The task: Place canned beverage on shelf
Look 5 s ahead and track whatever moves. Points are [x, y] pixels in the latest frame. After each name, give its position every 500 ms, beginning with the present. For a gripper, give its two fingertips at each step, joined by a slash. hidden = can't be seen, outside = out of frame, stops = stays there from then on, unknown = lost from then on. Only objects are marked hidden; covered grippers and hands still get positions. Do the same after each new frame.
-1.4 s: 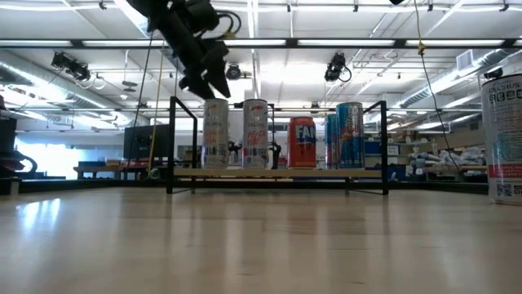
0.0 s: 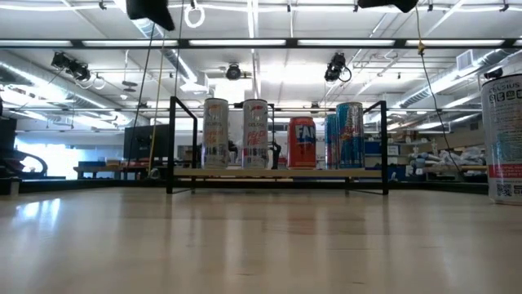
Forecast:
orange Fanta can: hidden hidden hidden hidden hidden hidden hidden hidden [18, 131] [93, 134] [192, 137]
robot's left gripper: [169, 28]/outside outside outside outside outside outside outside outside outside [110, 91]/[115, 70] [189, 104]/[201, 87]

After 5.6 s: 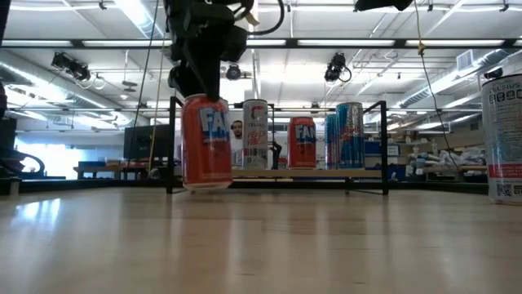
orange Fanta can: [206, 142] [218, 146] [231, 150] [290, 169] [315, 176] stops
robot's left gripper: [203, 115]/[214, 99] [202, 118]/[211, 103] [214, 99]/[221, 82] [212, 98]/[220, 86] [211, 95]/[215, 82] [214, 92]/[213, 78] [209, 93]/[206, 79] [209, 93]/[205, 79] stops
robot's right gripper: outside/[358, 12] outside/[357, 13] outside/[355, 14] outside/[354, 19] [357, 24]/[349, 53] [353, 77]/[363, 88] [352, 140]/[360, 132] [341, 142]/[347, 143] [335, 143]/[336, 142] [344, 165]/[347, 158] [330, 166]/[337, 160]

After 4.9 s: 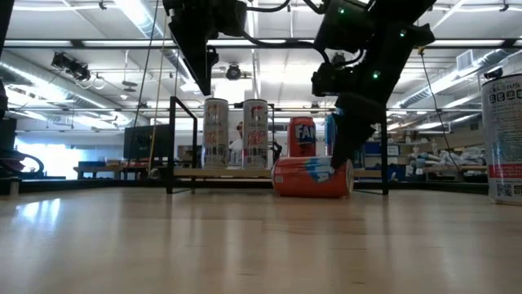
orange Fanta can: [312, 177] [312, 177] [312, 177] [312, 177] [311, 169] [311, 131] [320, 110] [338, 112] stops
robot's left gripper: [205, 94]/[201, 80] [205, 94]/[201, 80] [205, 93]/[201, 80] [205, 93]/[201, 80] [196, 95]/[189, 82] [177, 96]/[167, 83] [194, 93]/[185, 76] [195, 94]/[190, 77] [200, 96]/[197, 79] [239, 86]/[240, 69] [247, 84]/[250, 65]
robot's right gripper: [333, 167]/[339, 160] [332, 174]/[341, 169] [327, 177]/[337, 172] [331, 179]/[339, 177] [337, 172]/[342, 172] [331, 118]/[332, 121] [356, 100]/[351, 104] [366, 99]/[359, 104] stops

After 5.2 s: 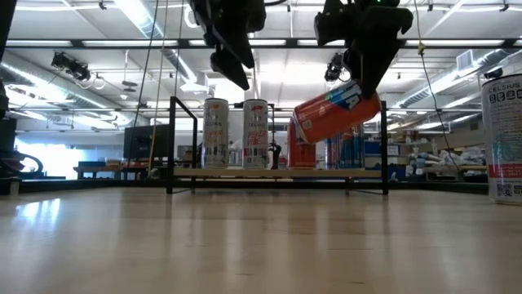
orange Fanta can: [337, 112] [336, 112] [334, 112] [328, 110] [325, 107] [322, 104] [313, 101] stops
robot's left gripper: [246, 87]/[250, 66] [253, 84]/[260, 59] [266, 81]/[278, 54] [280, 88]/[281, 59] [296, 92]/[290, 72] [301, 109]/[298, 90] [303, 116]/[307, 93] [305, 114]/[310, 91] [305, 114]/[311, 89] stops
robot's right gripper: [365, 99]/[357, 104] [364, 99]/[355, 103] [364, 100]/[352, 103] [360, 99]/[346, 105] [358, 95]/[343, 102] [355, 92]/[340, 99] [341, 93]/[329, 96] stops

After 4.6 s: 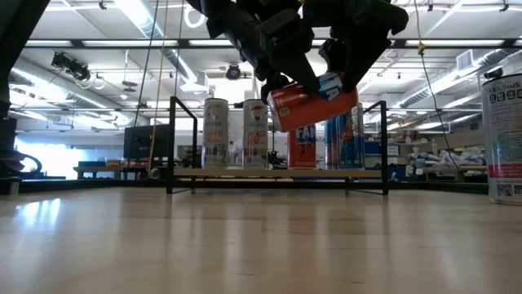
orange Fanta can: [312, 102] [311, 101] [309, 100] [301, 98] [299, 97] [293, 104] [304, 99] [319, 91] [294, 67] [259, 38] [223, 10]
robot's left gripper: [307, 113]/[315, 86] [307, 111]/[314, 88] [306, 108]/[307, 79] [304, 106]/[303, 71] [304, 104]/[303, 75] [293, 113]/[295, 85] [294, 117]/[299, 93] [327, 89]/[337, 69] [309, 91]/[322, 70] [290, 54]/[299, 30] [223, 19]/[231, 1]
robot's right gripper: [344, 93]/[331, 97] [344, 93]/[331, 97] [339, 90]/[324, 94] [328, 86]/[312, 89] [326, 87]/[312, 89] [323, 75]/[310, 79] [328, 7]/[323, 17] outside outside outside outside/[318, 8]

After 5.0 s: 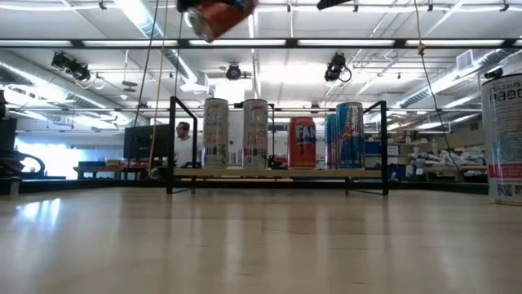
orange Fanta can: [223, 10] [219, 32] [221, 56] [240, 75] [250, 92] [273, 99] [281, 95] [291, 93] stops
robot's left gripper: [223, 19]/[231, 1] [198, 35]/[208, 18] [221, 61]/[232, 41] [239, 81]/[252, 66] [248, 94]/[263, 79] [273, 100]/[287, 85] [277, 98]/[291, 84] [289, 93]/[304, 80] stops
robot's right gripper: outside/[318, 8] [306, 2]/[308, 13] [304, 4]/[307, 14] outside/[305, 11] outside/[304, 10] [296, 14]/[303, 27] [289, 54]/[293, 64] [282, 60]/[286, 72] [285, 61]/[289, 73] [290, 62]/[293, 76] [290, 62]/[293, 76]

